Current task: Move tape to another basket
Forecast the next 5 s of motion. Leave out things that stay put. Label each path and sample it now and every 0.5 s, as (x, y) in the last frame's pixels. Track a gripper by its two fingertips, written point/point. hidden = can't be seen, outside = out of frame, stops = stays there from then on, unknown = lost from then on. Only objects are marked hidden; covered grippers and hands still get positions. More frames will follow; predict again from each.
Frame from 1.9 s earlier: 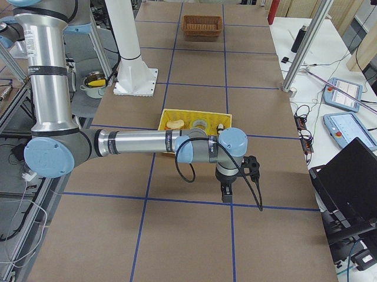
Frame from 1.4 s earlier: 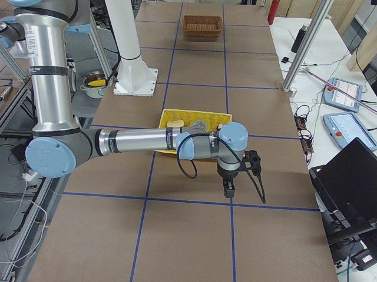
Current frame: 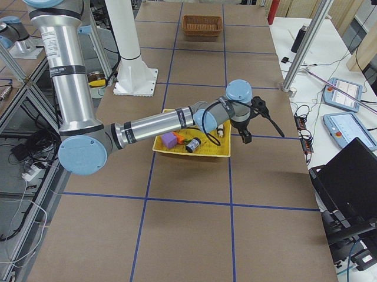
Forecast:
yellow tape roll: hidden hidden hidden hidden hidden hidden hidden hidden (219, 63) (215, 52) (212, 42)
robot's left gripper: outside outside outside outside outside outside outside outside (229, 2)/(225, 6) (228, 15)/(224, 15) (220, 27)/(215, 24)
robot's right gripper: (235, 126)/(245, 142) (222, 113)/(231, 126) (209, 121)/(218, 133) (202, 124)/(211, 135) (201, 130)/(205, 135) (205, 128)/(207, 131) (219, 116)/(221, 119) (226, 87)/(228, 90) (220, 65)/(221, 67) (216, 54)/(217, 57) (213, 46)/(215, 49)

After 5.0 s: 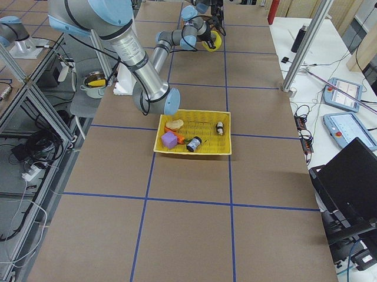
yellow tape roll: (211, 41) (211, 39) (211, 38) (211, 37) (210, 37) (210, 37) hidden hidden (210, 15) (208, 13) (206, 12)
robot's left gripper: (219, 28)/(214, 25) (215, 32)/(208, 28) (212, 34)/(206, 30) (211, 36)/(207, 33) (211, 36)/(207, 34) (211, 36)/(207, 33) (213, 33)/(209, 31) (215, 21)/(213, 20) (209, 12)/(208, 11) (205, 10)/(206, 8) (205, 10)/(206, 9)
robot's right gripper: (213, 46)/(215, 48) (213, 43)/(214, 46) (213, 42)/(214, 44) (213, 41)/(214, 43) (210, 36)/(214, 45) (207, 37)/(212, 48) (224, 51)/(228, 63) (245, 77)/(251, 88) (256, 99)/(265, 112) (258, 137)/(267, 154) (236, 176)/(244, 196)

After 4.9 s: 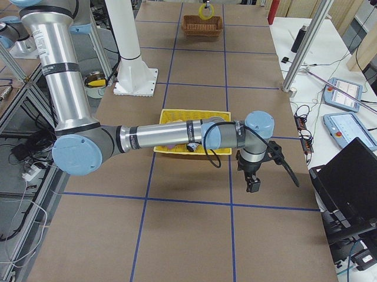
yellow tape roll: (206, 12) (205, 13) (204, 14) (204, 17) (205, 21) stops
robot's left gripper: (205, 10)/(206, 8) (205, 11)/(206, 10) (204, 12)/(205, 11) (203, 13)/(204, 12) (203, 13)/(204, 12) (205, 13)/(205, 11) (215, 6)/(215, 5) (224, 1)/(222, 2) outside outside outside
robot's right gripper: (241, 170)/(250, 189) (225, 187)/(233, 207) (224, 188)/(232, 208) (224, 188)/(232, 208) (223, 189)/(231, 209) (223, 189)/(231, 209) (222, 189)/(230, 210) (222, 190)/(229, 210) (220, 191)/(227, 212) (218, 192)/(225, 213) (217, 193)/(224, 214)

